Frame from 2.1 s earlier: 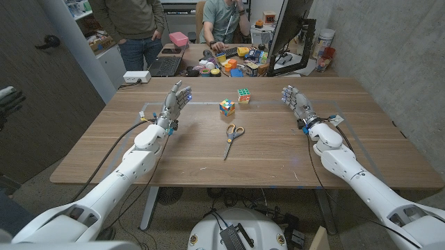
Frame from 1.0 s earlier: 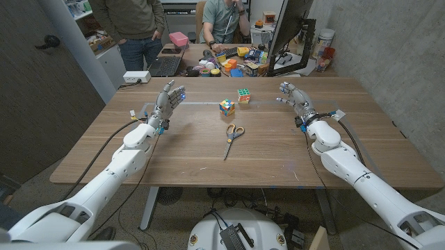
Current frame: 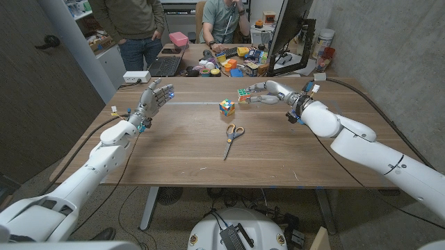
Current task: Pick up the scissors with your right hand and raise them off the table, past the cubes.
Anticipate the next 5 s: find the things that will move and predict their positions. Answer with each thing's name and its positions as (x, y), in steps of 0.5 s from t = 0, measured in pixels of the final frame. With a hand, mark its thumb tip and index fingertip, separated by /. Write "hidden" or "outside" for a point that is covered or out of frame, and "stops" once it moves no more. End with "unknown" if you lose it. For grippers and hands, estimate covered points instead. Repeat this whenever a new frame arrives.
left robot hand: (160, 79)/(172, 85) (158, 79)/(171, 85) (158, 78)/(171, 83) (160, 75)/(174, 81) (160, 75)/(174, 82) (157, 73)/(172, 80) (157, 72)/(172, 79) (156, 72)/(171, 78) (154, 72)/(169, 79) stops
right robot hand: (246, 100)/(245, 90) (233, 116)/(231, 104) (227, 120)/(230, 108) (222, 121)/(229, 111) (211, 120)/(225, 113) (209, 123)/(226, 115) (210, 125)/(227, 117) (210, 128)/(228, 121) (211, 131)/(230, 126) (215, 133)/(232, 130) (216, 133)/(233, 131)

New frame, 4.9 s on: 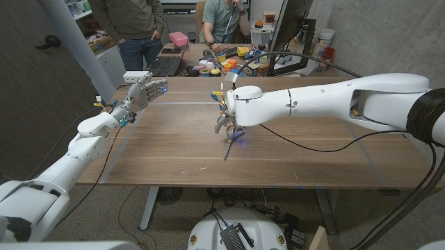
scissors with orange and grey handles: (233, 138) (233, 138) (233, 138) (233, 138) (233, 138) (234, 138) (235, 135) (237, 134) (242, 135) (247, 138) (248, 137)
left robot hand: (152, 73)/(167, 81) (152, 73)/(167, 81) (154, 74)/(168, 81) (155, 74)/(170, 81) (157, 75)/(171, 81) (158, 76)/(173, 83) (160, 77)/(175, 84) (162, 77)/(176, 85) (161, 77)/(175, 83) (158, 74)/(174, 81) (156, 71)/(172, 78)
right robot hand: (216, 133)/(233, 131) (217, 133)/(234, 132) (219, 133)/(234, 132) (220, 135)/(234, 133) (220, 137)/(234, 135) (220, 138)/(233, 134) (224, 136)/(234, 129) (230, 140)/(235, 128) (237, 141)/(237, 129) (243, 144)/(241, 134) (246, 140)/(242, 134)

